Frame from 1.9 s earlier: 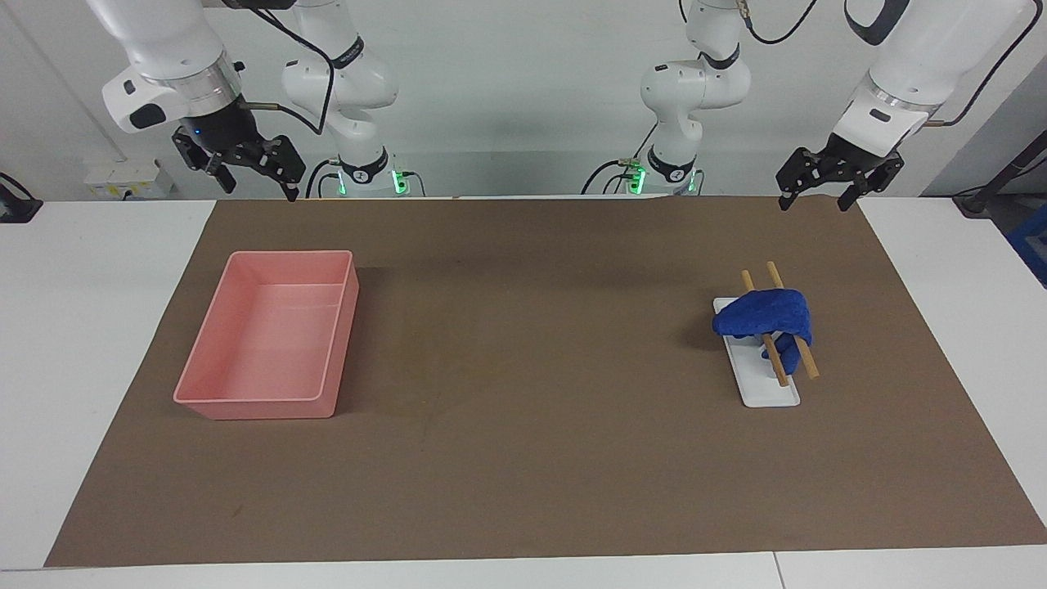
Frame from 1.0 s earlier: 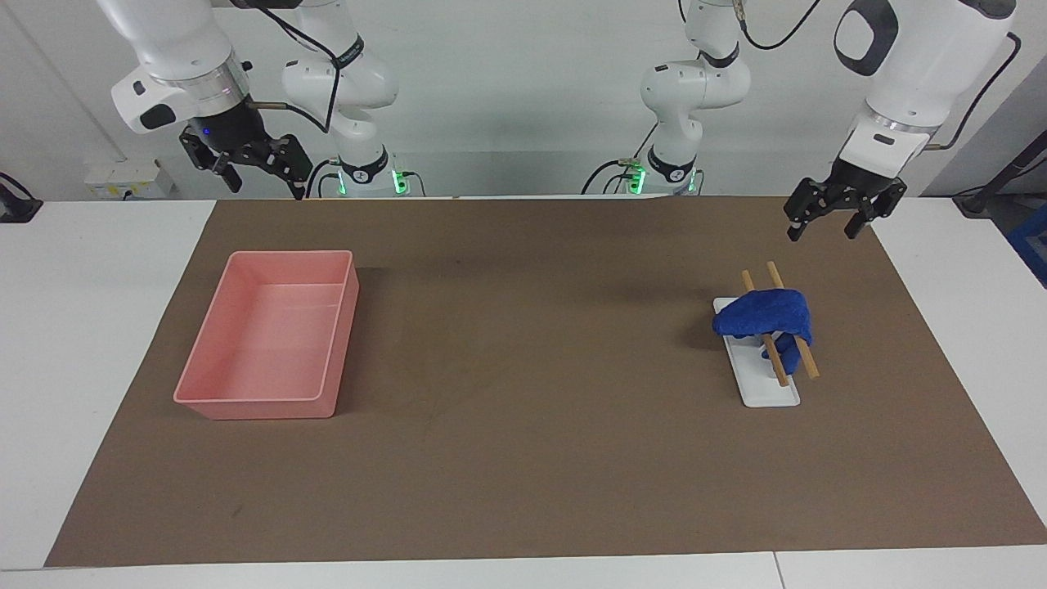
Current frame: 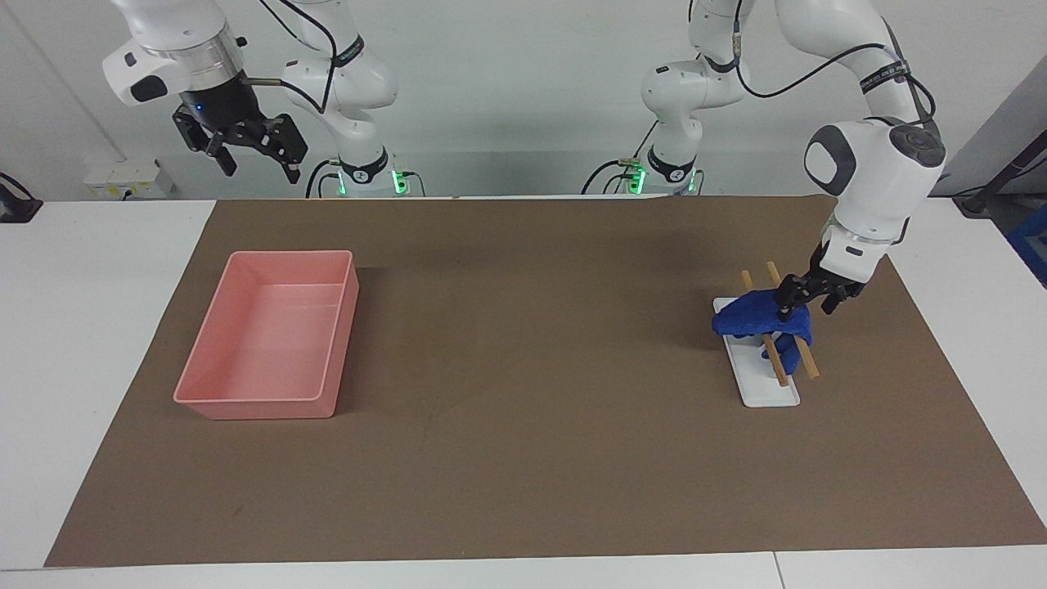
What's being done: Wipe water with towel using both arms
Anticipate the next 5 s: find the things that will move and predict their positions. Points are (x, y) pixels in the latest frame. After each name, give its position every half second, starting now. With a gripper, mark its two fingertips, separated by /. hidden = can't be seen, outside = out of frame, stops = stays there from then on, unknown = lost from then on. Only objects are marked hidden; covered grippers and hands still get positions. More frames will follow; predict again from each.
blue towel: (767, 322) (769, 322) (774, 321) (767, 295) (701, 268) (633, 249) (584, 246) (571, 241) (571, 227) (574, 210) (574, 195)
robot's left gripper: (786, 318)/(828, 310) (785, 320)/(807, 316) (796, 314)/(805, 312) (787, 286)/(792, 285) (731, 255)/(733, 252) (659, 237)/(660, 233) (596, 239)/(596, 234) (597, 235)/(596, 230) (595, 219)/(594, 214) (600, 202)/(600, 198) (598, 184)/(598, 180)
robot's right gripper: (234, 171)/(294, 179) (232, 190)/(291, 198) (238, 197)/(297, 205) (242, 190)/(301, 197) (256, 190)/(315, 194) (319, 179)/(375, 172) (426, 166)/(478, 145) (485, 165)/(536, 146) (518, 171)/(565, 154) (538, 196)/(582, 183) (546, 178)/(576, 186)

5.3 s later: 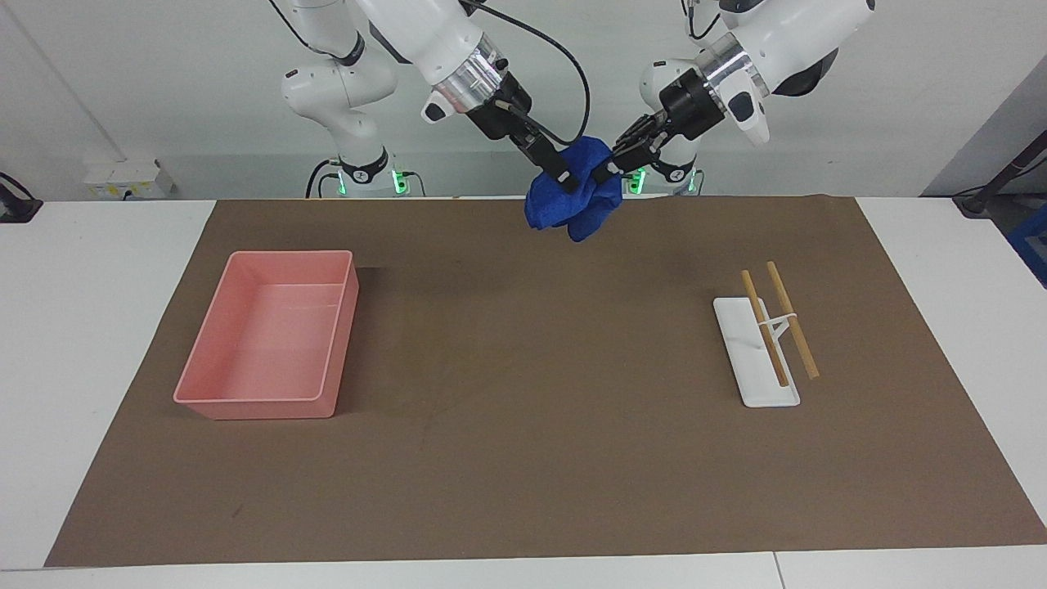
blue towel: (573, 188) (575, 188) (578, 185) (580, 184) (582, 185) (553, 203) (487, 229) (437, 255) (404, 278) (404, 293) (405, 305)
robot's left gripper: (596, 178)/(597, 174) (596, 176)/(596, 172) (595, 176)/(596, 172) (596, 176)/(597, 172) (614, 190)/(617, 171) (682, 222)/(692, 206) (746, 247)/(782, 237) (760, 250)/(814, 247) (762, 247)/(818, 248) (770, 238)/(826, 239) (773, 225)/(829, 225)
robot's right gripper: (552, 169)/(573, 189) (563, 167)/(577, 196) (575, 185)/(581, 199) (580, 187)/(583, 194) (581, 188)/(584, 194) (553, 206)/(557, 211) (483, 231)/(489, 234) (427, 255)/(434, 257) (403, 275)/(410, 278) (398, 293)/(405, 296) (403, 312)/(409, 314)

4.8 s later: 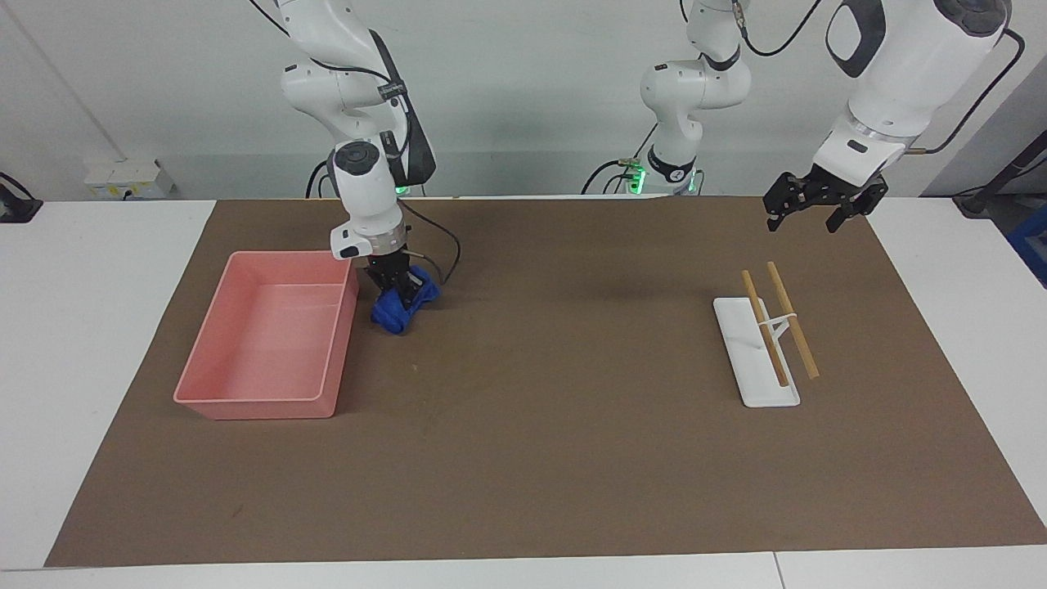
blue towel: (404, 301) (405, 317) (404, 339) (409, 362) (417, 380) (430, 385) (433, 361) (398, 303) (320, 273) (285, 313) (294, 339)
robot's right gripper: (401, 305)/(408, 308) (404, 322)/(411, 325) (405, 347)/(412, 349) (411, 371)/(418, 374) (421, 392)/(428, 395) (436, 397)/(443, 400) (435, 366)/(442, 368) (400, 297)/(408, 300) (319, 272)/(328, 273) (274, 319)/(283, 319) (264, 329)/(298, 332)

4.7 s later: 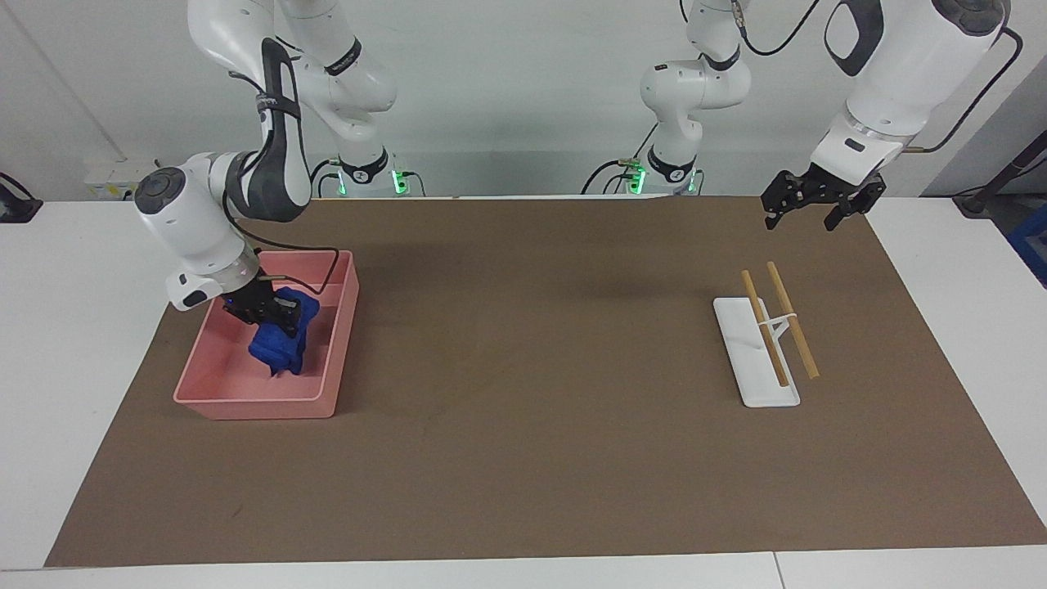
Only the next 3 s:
robot's right gripper: (278, 333)/(293, 334) (253, 314)/(298, 317) (234, 244)/(287, 250) (236, 208)/(291, 219) (231, 205)/(287, 216) (226, 200)/(282, 209) (217, 202)/(274, 208)

